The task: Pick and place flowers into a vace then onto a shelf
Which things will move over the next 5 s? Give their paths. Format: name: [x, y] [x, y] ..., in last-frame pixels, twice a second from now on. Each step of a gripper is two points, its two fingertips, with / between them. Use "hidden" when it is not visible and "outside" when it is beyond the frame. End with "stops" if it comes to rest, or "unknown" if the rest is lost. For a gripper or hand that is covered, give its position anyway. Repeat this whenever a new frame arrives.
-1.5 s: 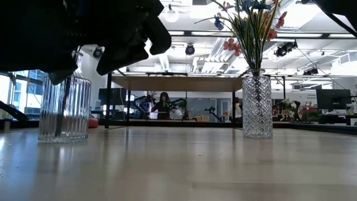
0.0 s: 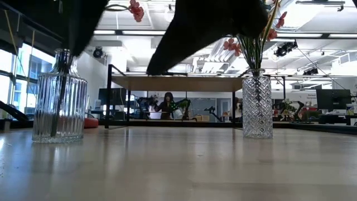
ribbed glass vase: [60, 98] [59, 98] [59, 98] [58, 98] [57, 98] [57, 98] [51, 98] [47, 98] [43, 98] [44, 98] [48, 98]
pink flower bouquet with green leaves: [73, 40] [72, 40] [71, 40] [70, 40] [68, 40] [67, 40] [64, 40] [60, 40] [56, 40] [54, 41] [53, 41]
robot's left gripper: [75, 39]/[69, 28] [72, 40]/[65, 28] [74, 37]/[68, 22] [75, 37]/[71, 22] [76, 37]/[70, 24] [74, 37]/[66, 24] [79, 28]/[72, 11] [82, 29]/[76, 14] [69, 36]/[64, 24] [71, 32]/[67, 20] [72, 27]/[68, 14]
robot's right gripper: [83, 58]/[148, 77] [80, 17]/[133, 40] [145, 105]/[157, 90] [119, 110]/[141, 107] [83, 78]/[107, 80] [44, 72]/[74, 79] [43, 85]/[71, 87] [5, 91]/[36, 99] [15, 101]/[74, 108] [6, 106]/[72, 103] [14, 108]/[73, 105]

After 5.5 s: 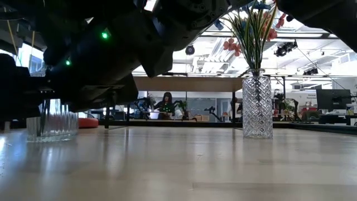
ribbed glass vase: [51, 99] [57, 98] [65, 98] [69, 99] [70, 75] [73, 47] [78, 28] [83, 9] [91, 42] [106, 88] [108, 100]
pink flower bouquet with green leaves: [52, 42] [52, 42] [53, 43] [61, 44] [67, 28] hidden hidden hidden [112, 23] [116, 37] [114, 44]
robot's left gripper: [67, 31]/[64, 23] [53, 40]/[46, 31] [35, 45]/[11, 28] [1, 49]/outside outside outside outside outside outside outside outside
robot's right gripper: [36, 112]/[76, 107] [40, 113]/[78, 107] [44, 112]/[80, 107] [54, 111]/[87, 107] [49, 94]/[85, 95] [69, 30]/[102, 36] outside/[107, 3] outside/[101, 4] [73, 44]/[107, 55] [89, 101]/[121, 106] [92, 113]/[123, 114]

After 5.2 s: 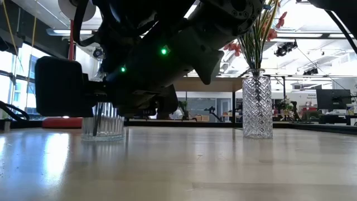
ribbed glass vase: [104, 100] [104, 99] [107, 98] [104, 98] [102, 98] [102, 98] [103, 98] [107, 97] [110, 97] [107, 98] [107, 99]
pink flower bouquet with green leaves: [110, 44] [108, 42] [106, 41] [105, 40] [105, 40] [104, 40] [104, 40] [105, 40] [105, 40] [109, 41] [113, 41]
robot's left gripper: outside outside outside [78, 65]/[71, 53] [98, 65]/[94, 51] [114, 72]/[111, 64] [112, 76]/[110, 71] [112, 80]/[109, 75] [111, 81]/[109, 76] [111, 82]/[108, 78] [113, 84]/[111, 79]
robot's right gripper: [81, 111]/[116, 111] [80, 106]/[115, 104] [83, 113]/[119, 107] [76, 119]/[113, 113] [76, 120]/[113, 114] [73, 123]/[111, 117] [72, 124]/[111, 117] [87, 127]/[122, 115] [90, 114]/[126, 106] [85, 126]/[125, 117] [85, 127]/[126, 116]

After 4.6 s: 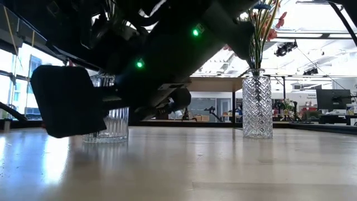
ribbed glass vase: [106, 98] [107, 99] [107, 99] [103, 99] [98, 99] [93, 99] [85, 100] [78, 102] [77, 102] stops
pink flower bouquet with green leaves: [110, 41] [113, 41] [113, 41] [111, 42] [110, 42] [105, 42] [97, 43] [90, 45] [88, 45] stops
robot's left gripper: [112, 83]/[110, 79] [113, 84]/[111, 79] [112, 84]/[111, 80] [114, 80]/[111, 75] [109, 71]/[106, 66] [104, 79]/[102, 75] [83, 71]/[75, 70] [65, 72]/[59, 73] [68, 55]/[67, 49] [59, 35]/[53, 21] outside
robot's right gripper: [83, 129]/[124, 120] [84, 123]/[127, 116] [68, 138]/[128, 128] [199, 193]/[244, 158] [287, 183]/[293, 137] [217, 164]/[250, 132] [204, 160]/[237, 128] [193, 157]/[228, 128] [191, 162]/[226, 131] [190, 162]/[225, 130] [198, 98]/[243, 97]

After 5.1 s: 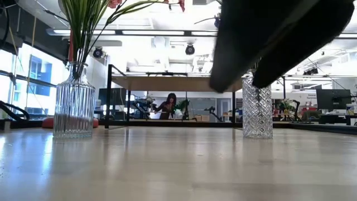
robot's right gripper: [214, 92]/[252, 90] [268, 118]/[280, 108] [290, 122]/[292, 106] [299, 123]/[297, 106] [302, 122]/[299, 102] [285, 119]/[289, 95] [237, 113]/[262, 103] [139, 82]/[211, 108] [95, 48]/[192, 101] [125, 37]/[219, 95] [136, 29]/[239, 104]

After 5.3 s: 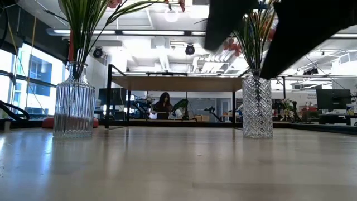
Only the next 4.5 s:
robot's right gripper: [212, 51]/[262, 81] [241, 62]/[269, 61] [194, 48]/[241, 68] [102, 122]/[224, 155] [47, 37]/[174, 109] [180, 172]/[270, 179] outside outside [317, 98]/[335, 92] [310, 94]/[319, 105]

